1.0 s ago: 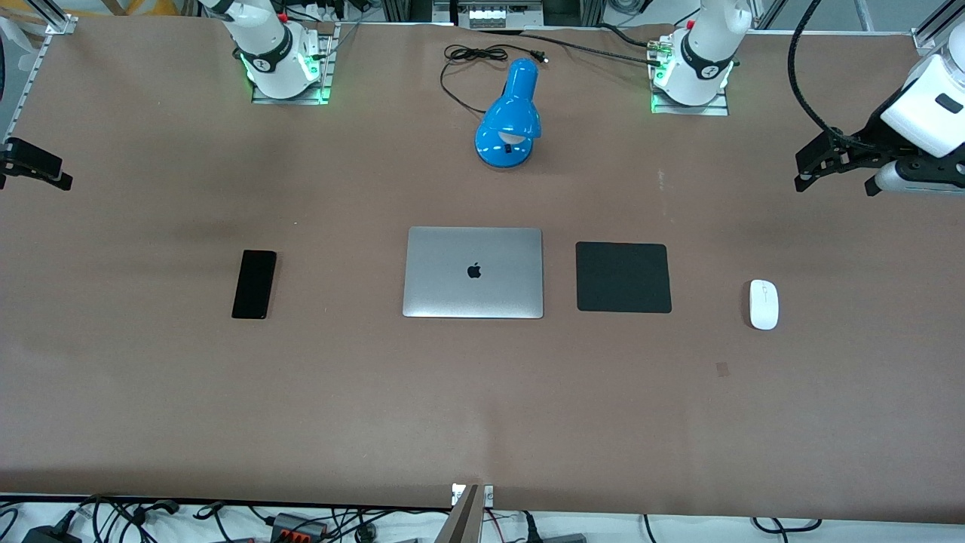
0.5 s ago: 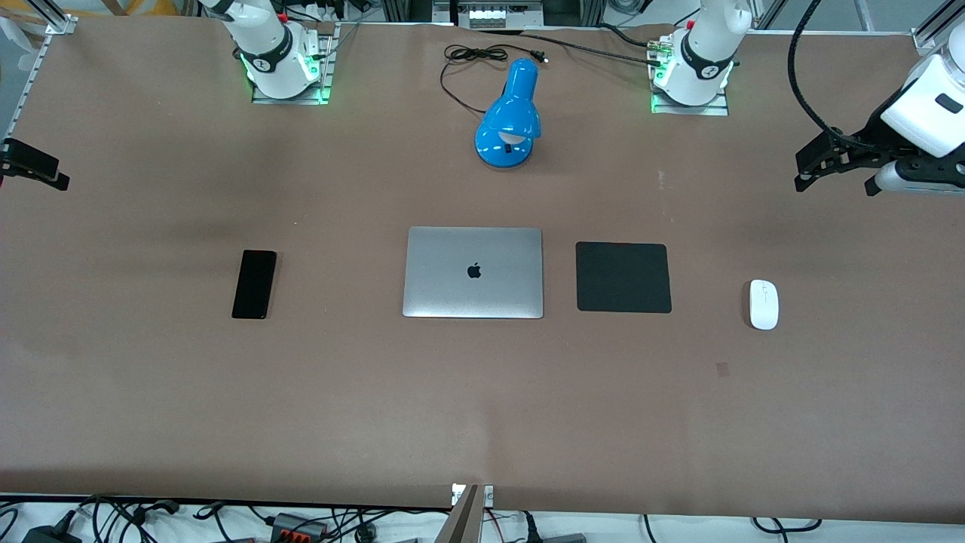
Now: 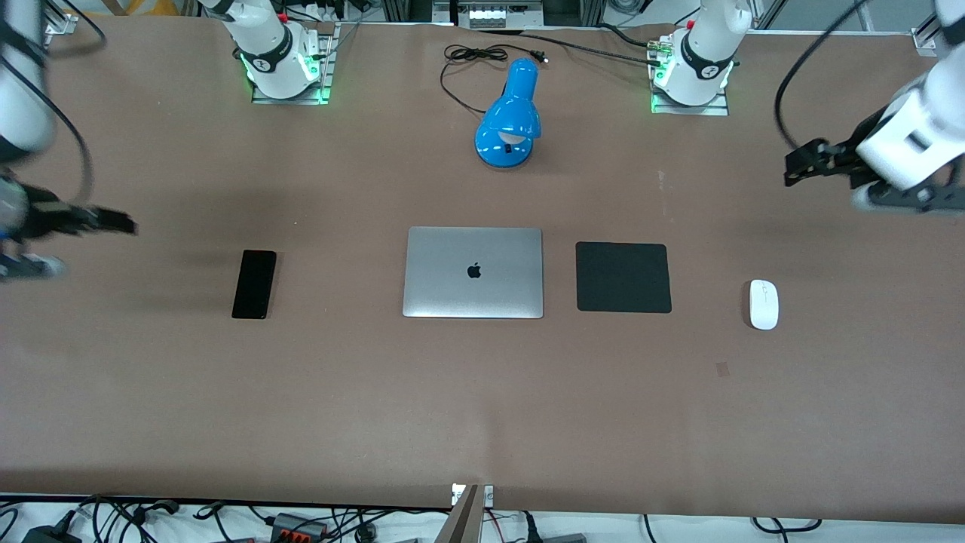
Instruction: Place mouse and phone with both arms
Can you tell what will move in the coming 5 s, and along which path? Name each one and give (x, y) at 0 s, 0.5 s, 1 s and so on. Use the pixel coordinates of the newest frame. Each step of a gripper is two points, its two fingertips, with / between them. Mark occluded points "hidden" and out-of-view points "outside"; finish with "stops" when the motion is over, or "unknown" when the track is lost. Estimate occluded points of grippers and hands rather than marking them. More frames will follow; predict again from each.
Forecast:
black smartphone: (253, 284) (253, 284) (253, 284) (253, 284) (253, 284) (253, 284) (309, 290) (359, 285) stops
white computer mouse: (763, 305) (763, 305) (763, 305) (763, 305) (763, 305) (763, 305) (764, 303) (694, 282) hidden hidden hidden
robot's left gripper: (789, 181)/(849, 184) (774, 226)/(826, 226) (772, 308)/(819, 314) (752, 307)/(794, 313) (740, 305)/(779, 312) (747, 310)/(773, 315) (748, 307)/(775, 313) (676, 287)/(704, 291) (617, 285)/(643, 286) stops
robot's right gripper: (78, 225)/(129, 224) (173, 276)/(217, 276) (212, 272)/(251, 276) (227, 273)/(265, 278) (237, 274)/(274, 279) (239, 275)/(271, 279) (295, 282)/(326, 281) (341, 275)/(372, 276) (342, 283)/(380, 285) (257, 281)/(301, 291) (109, 226)/(160, 235)

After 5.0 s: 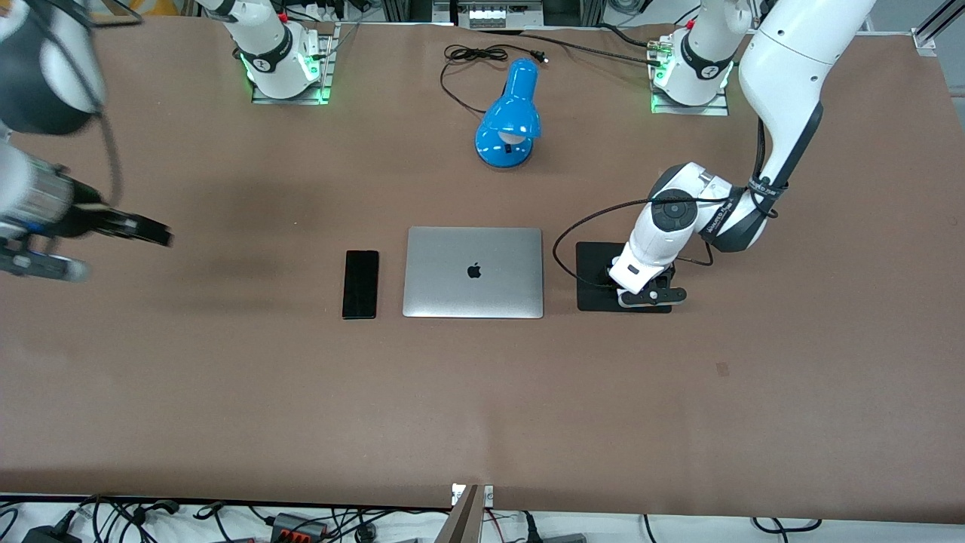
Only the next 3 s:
robot's left gripper: (610, 286)/(647, 283) (623, 302)/(665, 299) (686, 282)/(740, 284) (730, 229)/(785, 232) (795, 194)/(857, 193) (799, 187)/(860, 186) (800, 187)/(862, 188)
robot's right gripper: (109, 226)/(160, 235) (29, 199)/(84, 210) (17, 194)/(74, 201) (20, 188)/(81, 190) stops

